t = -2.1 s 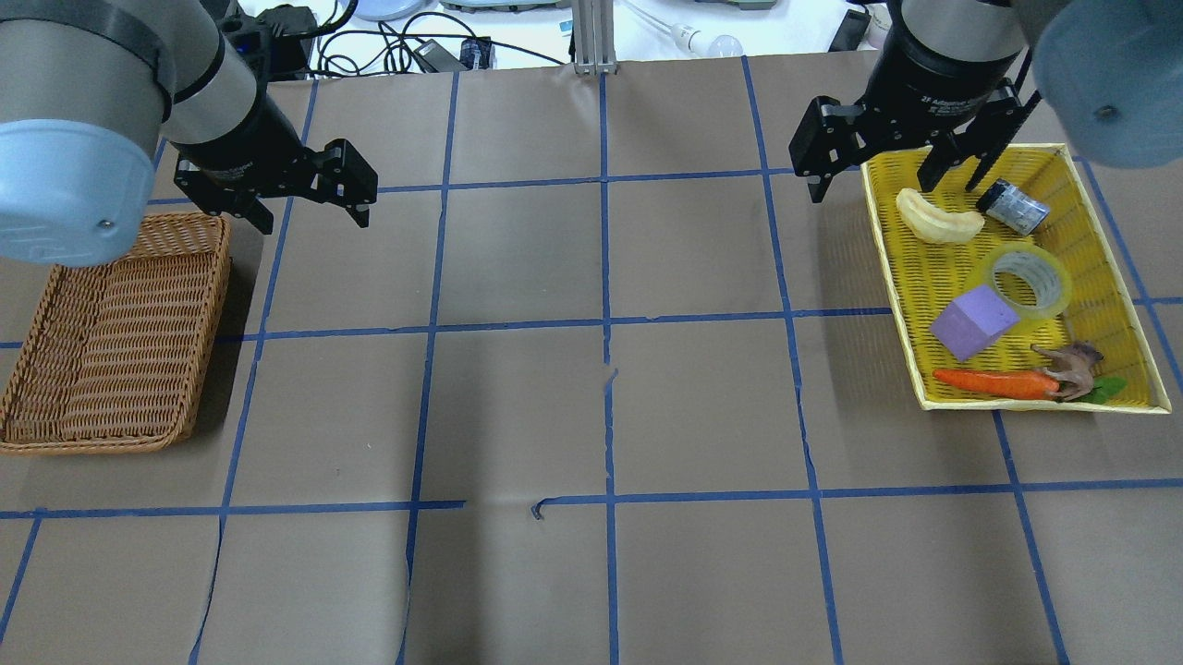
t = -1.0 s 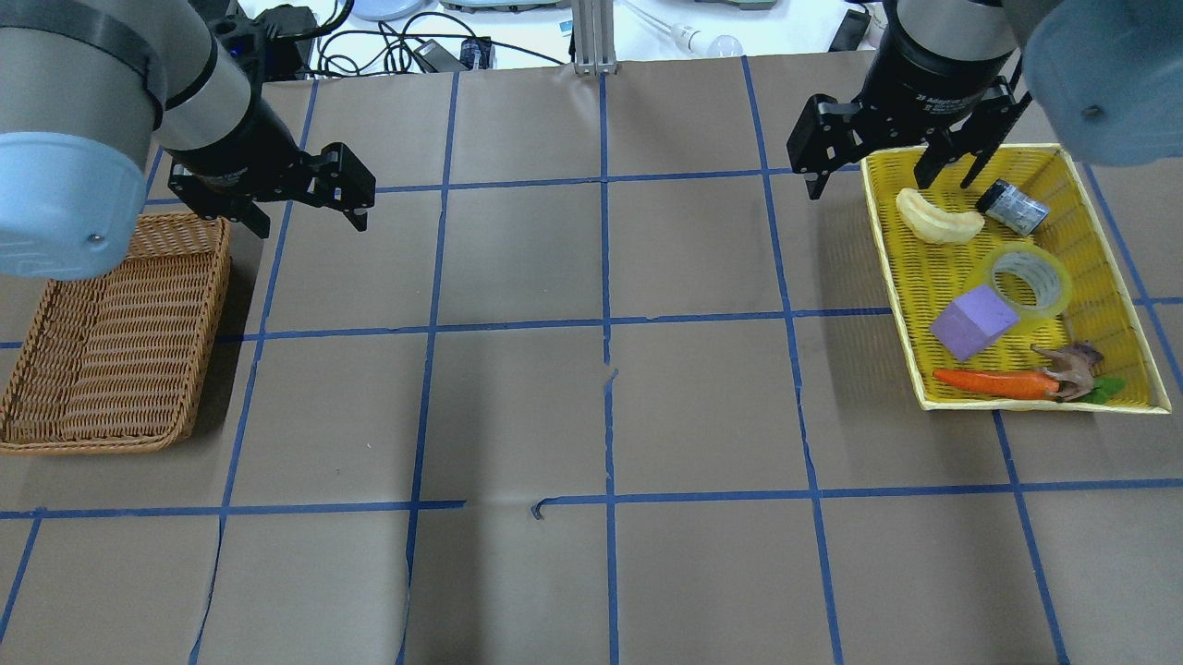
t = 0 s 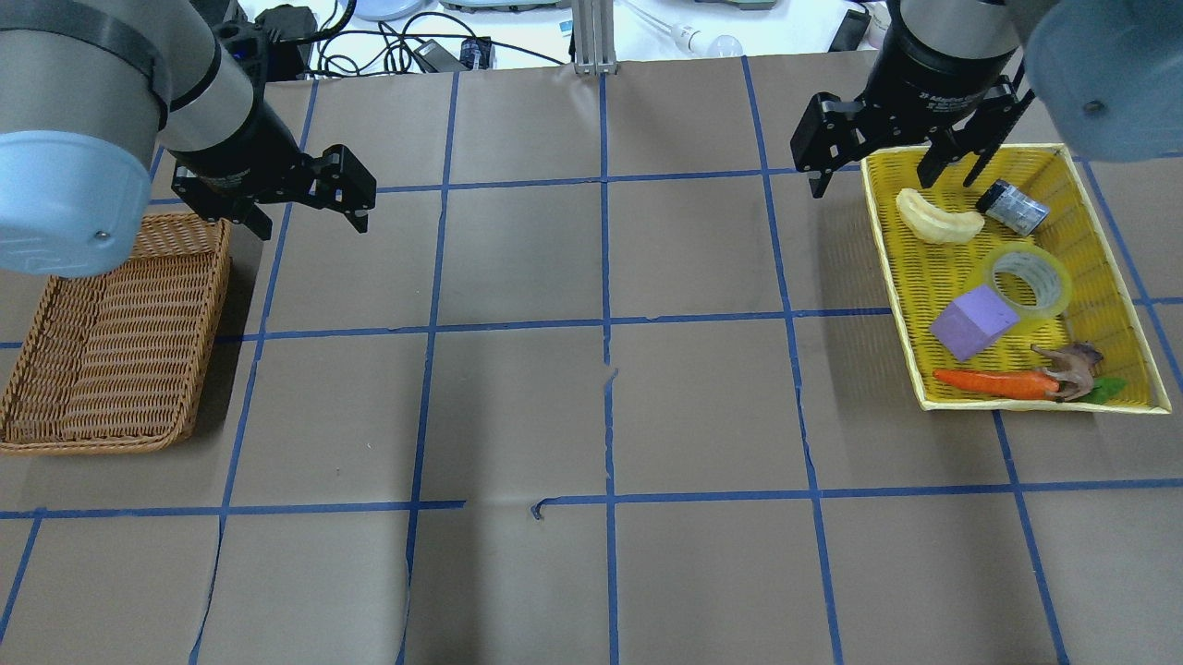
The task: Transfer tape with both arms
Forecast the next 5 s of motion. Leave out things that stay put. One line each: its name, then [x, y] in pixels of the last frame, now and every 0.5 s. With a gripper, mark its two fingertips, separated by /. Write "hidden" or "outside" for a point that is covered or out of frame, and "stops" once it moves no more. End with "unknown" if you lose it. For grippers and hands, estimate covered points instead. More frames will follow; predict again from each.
robot's right gripper: [819, 188]/[919, 180] [820, 177]/[920, 168] [820, 172]/[920, 163] [818, 172]/[917, 163] [815, 170]/[913, 162] [816, 170]/[914, 162] [842, 165]/[936, 149] [985, 171]/[1051, 138] [1046, 212]/[1089, 175] [1035, 267]/[1067, 234] [1034, 277]/[1050, 261]

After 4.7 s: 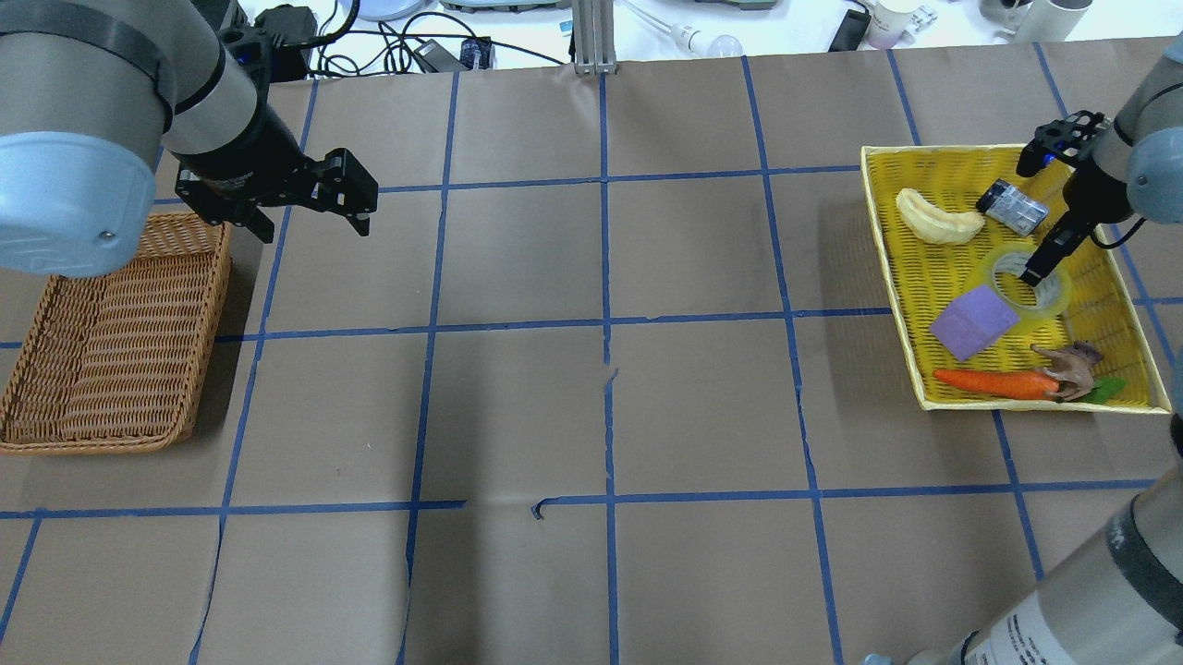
yellow tape roll: [1024, 286] [1029, 286] [1022, 233] [934, 189] [754, 194] [636, 232] [609, 234] stops
robot's left gripper: [275, 235]/[362, 228] [275, 235]/[362, 228] [275, 235]/[363, 228] [275, 235]/[362, 228] [277, 244]/[364, 237] [279, 246]/[365, 239] [279, 246]/[365, 238] [277, 243]/[364, 235] [277, 243]/[364, 235] [267, 240]/[353, 231] [322, 207]/[397, 194]
robot's right gripper: [1030, 277]/[1059, 248] [1039, 271]/[1048, 262] [1066, 221]/[1076, 212] [980, 154]/[994, 147] [773, 179]/[788, 174] [655, 229]/[670, 226] [634, 217]/[647, 214] [619, 221]/[648, 216] [626, 181]/[694, 168] [758, 149]/[845, 138] [799, 187]/[896, 176]

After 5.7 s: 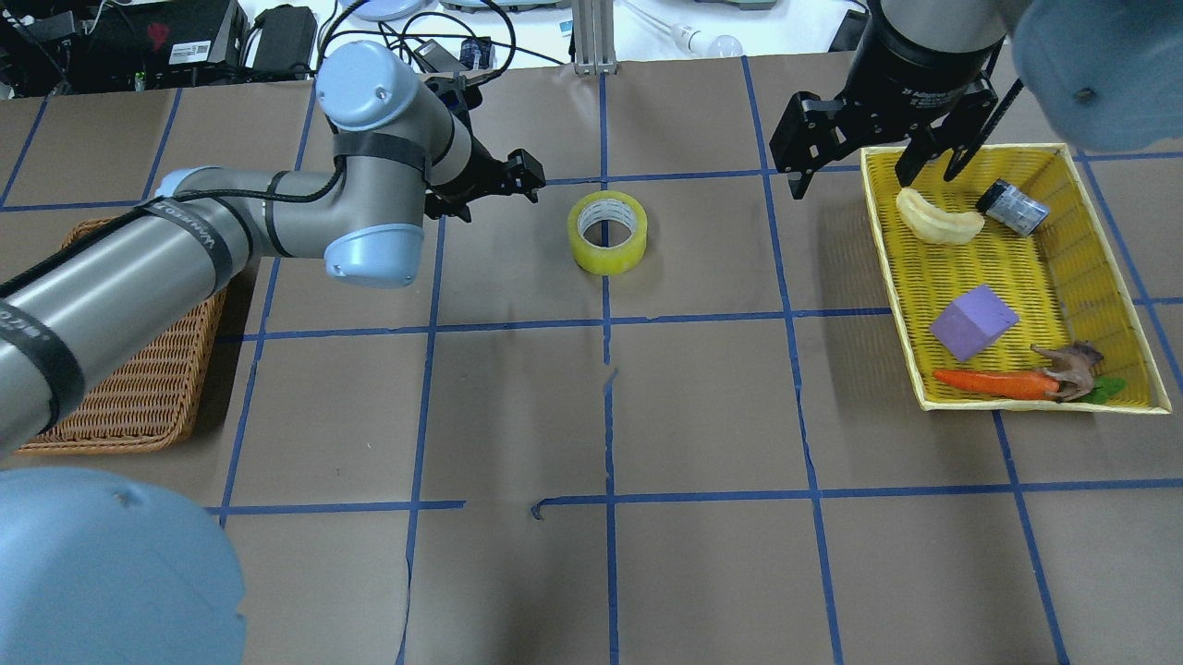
yellow tape roll: [606, 233] [606, 233] [606, 232] [605, 213] [543, 176] [360, 148] [153, 203] [109, 278] [122, 318] [135, 332] [135, 332]
robot's left gripper: [469, 214]/[529, 195] [525, 232]/[583, 214] [545, 242]/[596, 226] [567, 231]/[582, 226] [514, 185]/[530, 182] [314, 153]/[332, 150] [96, 201]/[114, 198] [39, 280]/[55, 278] [87, 325]/[102, 323] [39, 319]/[93, 313] [0, 244]/[80, 229]

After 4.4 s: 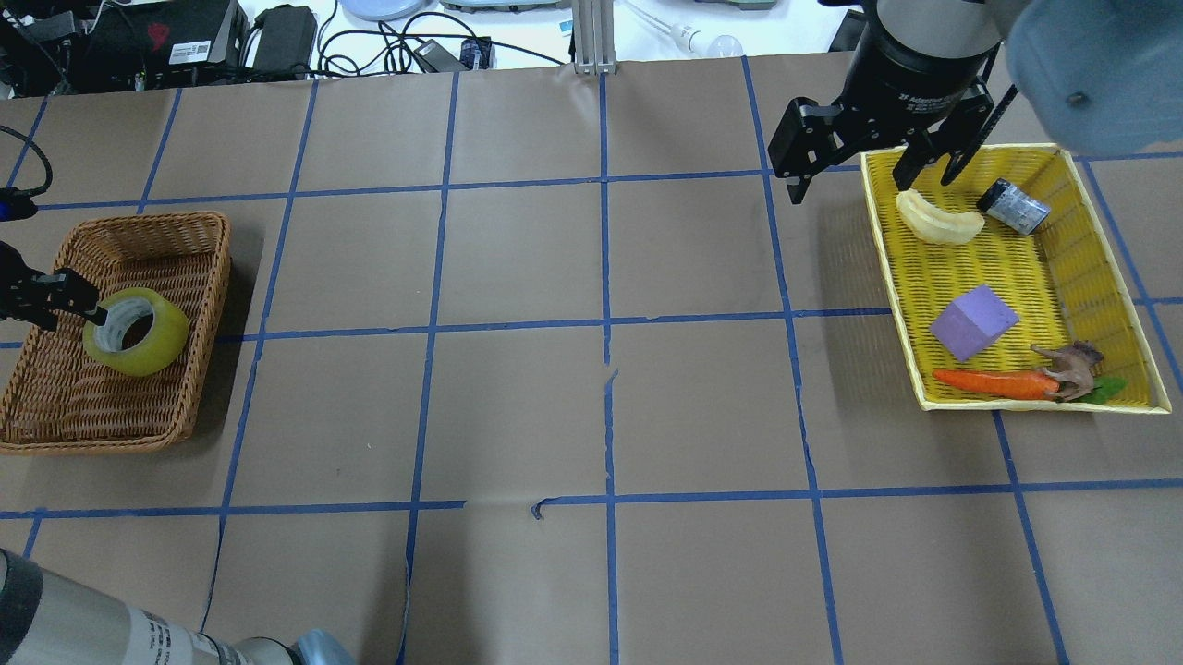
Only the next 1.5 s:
robot's left gripper: [58, 322]/[97, 318] outside/[69, 255] [99, 169]/[188, 153] [223, 155]/[314, 150]

